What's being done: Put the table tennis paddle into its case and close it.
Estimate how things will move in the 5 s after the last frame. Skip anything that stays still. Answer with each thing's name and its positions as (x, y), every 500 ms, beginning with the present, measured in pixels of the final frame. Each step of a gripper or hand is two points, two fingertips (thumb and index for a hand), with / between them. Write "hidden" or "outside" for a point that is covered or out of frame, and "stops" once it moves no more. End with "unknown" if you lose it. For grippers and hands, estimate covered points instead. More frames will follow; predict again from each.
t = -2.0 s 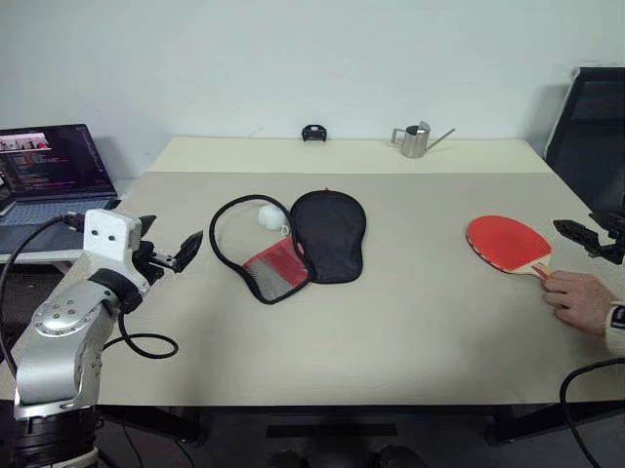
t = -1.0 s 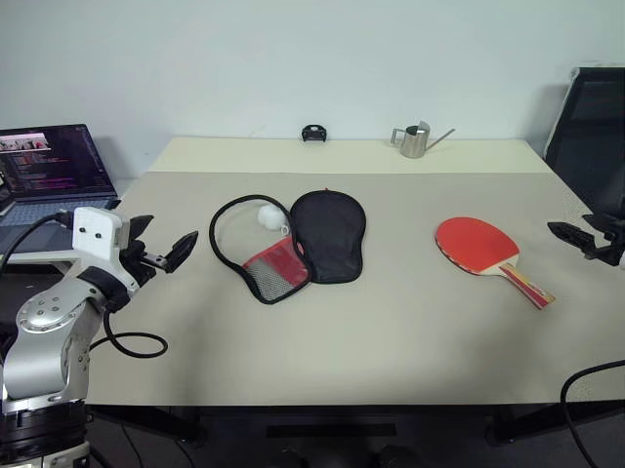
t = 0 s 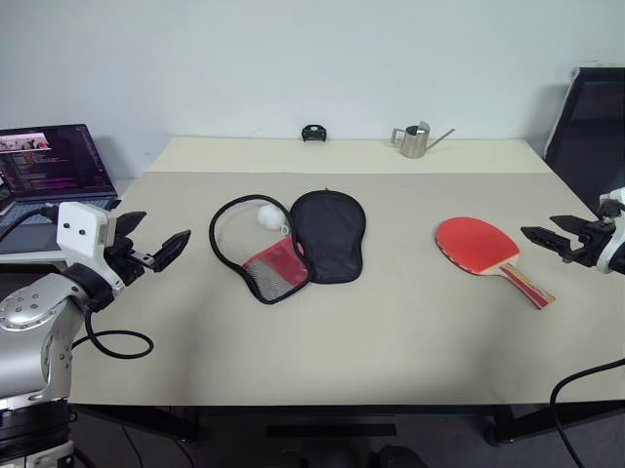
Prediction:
red and black paddle case: (292, 243) (292, 243) (292, 243) (291, 242) (289, 241) (287, 242) (295, 241) (327, 245) (335, 254) (345, 249) (348, 249)
white zipper-pull charm: (271, 216) (271, 216) (271, 216) (270, 216) (267, 215) (264, 216) (268, 215) (278, 215) (283, 219) (287, 220) (290, 220)
left gripper: (146, 213)/(190, 230) (156, 215)/(197, 233) (187, 220)/(221, 242) (208, 223)/(234, 246) (212, 218)/(236, 240) (214, 221)/(237, 244) (220, 226)/(243, 250) (241, 232)/(260, 260) (254, 232)/(273, 260) (259, 230)/(277, 259) (270, 226)/(287, 258)
right gripper: (550, 217)/(520, 228) (518, 215)/(491, 227) (429, 223)/(408, 236) (371, 226)/(355, 241) (351, 231)/(344, 246) (346, 239)/(342, 248) (354, 243)/(352, 249) (388, 250)/(386, 256) (396, 259)/(394, 265) (404, 248)/(402, 254) (410, 245)/(408, 251)

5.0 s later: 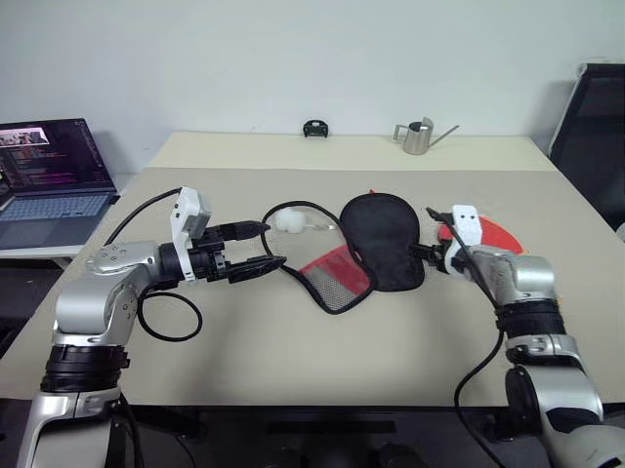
red table tennis paddle: (487, 252) (482, 250) (482, 250) (482, 250) (475, 249) (495, 213) (438, 208) (386, 217) (374, 216) (376, 222) (370, 224)
left gripper: (270, 226)/(287, 258) (307, 224)/(320, 262) (334, 221)/(346, 262) (339, 221)/(350, 263) (327, 220)/(340, 261) (285, 216)/(302, 253) (281, 224)/(298, 261) (281, 229)/(299, 267) (280, 230)/(299, 269) stops
right gripper: (410, 245)/(408, 251) (475, 245)/(451, 253) (514, 259)/(486, 272) (519, 266)/(491, 279) (506, 267)/(490, 275) (515, 240)/(502, 245) (454, 236)/(441, 240) (397, 245)/(386, 250) (385, 244)/(374, 249) (387, 249)/(376, 254) (379, 242)/(360, 252)

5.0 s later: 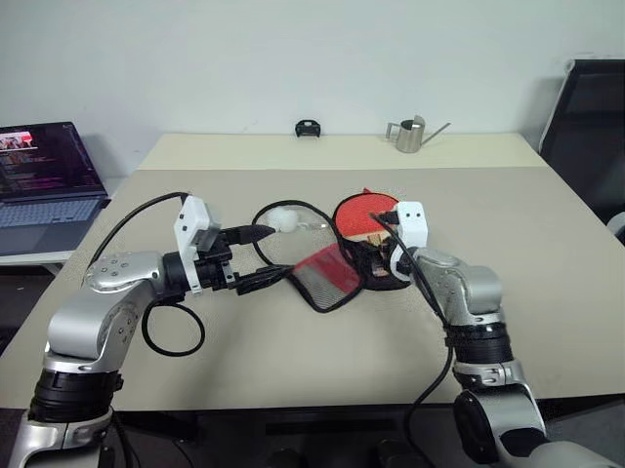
red table tennis paddle: (370, 224) (370, 228) (372, 228) (374, 228) (379, 229) (381, 229) (382, 229) (377, 228) (375, 228) stops
red and black paddle case: (336, 248) (336, 248) (338, 248) (339, 248) (345, 245) (369, 233) (382, 239) (378, 239) (376, 239) stops
left gripper: (275, 230)/(295, 267) (269, 230)/(290, 265) (245, 231)/(271, 252) (221, 232)/(253, 239) (250, 235)/(280, 244) (327, 209)/(352, 226) (372, 216)/(397, 234) (318, 209)/(336, 233) (289, 208)/(308, 235) (269, 210)/(290, 235) (248, 211)/(271, 236)
right gripper: (379, 242)/(360, 252) (404, 232)/(383, 251) (410, 223)/(393, 249) (416, 213)/(403, 247) (420, 208)/(408, 244) (433, 203)/(419, 239) (441, 201)/(425, 234) (435, 217)/(412, 240) (420, 228)/(401, 243) (407, 236)/(394, 246) (393, 244)/(387, 250)

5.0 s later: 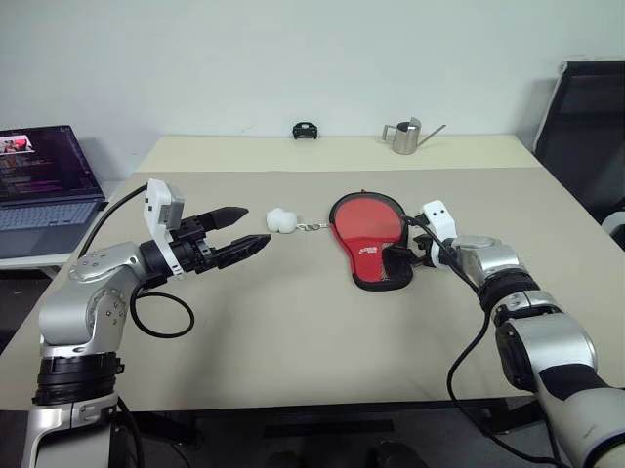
red table tennis paddle: (370, 229) (369, 230) (368, 231) (370, 232) (376, 257) (381, 275) (386, 291) (391, 298) stops
red and black paddle case: (371, 239) (370, 239) (370, 240) (373, 242) (378, 270) (383, 290) (388, 309) (394, 318) stops
white zipper-pull charm: (281, 220) (281, 222) (281, 223) (281, 219) (294, 221) (305, 229) (316, 238) (320, 244) stops
left gripper: (248, 211)/(271, 236) (244, 223)/(265, 252) (238, 249)/(254, 282) (251, 253)/(263, 290) (272, 279)/(276, 324) (284, 294)/(283, 343) (293, 305)/(288, 357) (296, 307)/(290, 359) (295, 307)/(290, 358) (291, 293)/(292, 340) (281, 260)/(294, 298)
right gripper: (393, 244)/(387, 250) (392, 245)/(388, 251) (392, 246)/(389, 252) (391, 252)/(388, 257) (393, 280)/(390, 286) (399, 303)/(396, 309) (406, 325)/(403, 331) (411, 332)/(408, 338) (428, 332)/(412, 339) (443, 320)/(414, 331) (424, 283)/(399, 309)

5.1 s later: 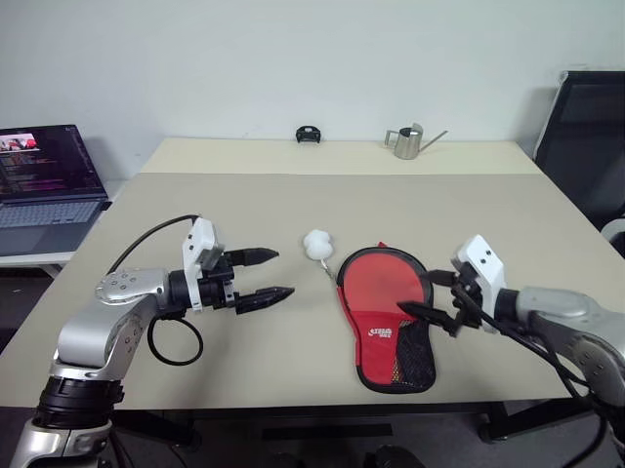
white zipper-pull charm: (317, 245) (319, 245) (318, 245) (317, 245) (319, 245) (324, 245) (326, 243) (329, 242) (335, 237) (340, 233) (352, 229)
left gripper: (279, 254)/(295, 290) (269, 238)/(290, 268) (268, 225)/(294, 246) (295, 223)/(322, 238) (312, 238)/(337, 253) (317, 242)/(336, 254) (319, 241)/(336, 252) (321, 241)/(336, 250) (328, 236)/(342, 246) (336, 231)/(348, 241) (351, 224)/(362, 235)
right gripper: (420, 275)/(396, 304) (386, 256)/(364, 282) (388, 272)/(365, 294) (380, 271)/(356, 293) (376, 271)/(351, 293) (376, 271)/(350, 292) (374, 272)/(349, 292) (373, 273)/(348, 291) (373, 278)/(348, 295) (376, 286)/(348, 302) (378, 291)/(350, 306)

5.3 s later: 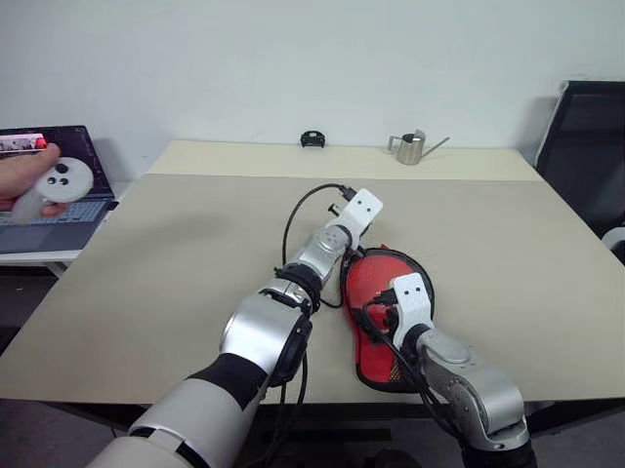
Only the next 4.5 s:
white zipper-pull charm: (359, 226) (373, 226) (376, 228) (377, 231) (359, 236) (346, 241) (352, 240) stops
white VR controller: (55, 187) (88, 178) (80, 185) (62, 197) hidden hidden hidden hidden hidden hidden
left gripper: (359, 220)/(370, 231) (374, 220)/(384, 232) (376, 221)/(387, 233) (377, 222)/(387, 235) (345, 208)/(362, 223) (299, 201)/(322, 218) (294, 229)/(315, 254) (331, 258)/(346, 291) (368, 259)/(383, 295) (383, 267)/(396, 304)
right gripper: (379, 293)/(352, 309) (383, 298)/(356, 314) (382, 299)/(355, 315) (379, 298)/(353, 315) (380, 292)/(354, 308) (389, 283)/(364, 299) (417, 285)/(390, 302) (436, 277)/(414, 298) (445, 276)/(425, 298) (450, 275)/(430, 296)
hand on the left: (54, 146)/(64, 205) (86, 136)/(97, 196) (83, 142)/(91, 203) (74, 155)/(77, 216) outside outside outside outside outside outside

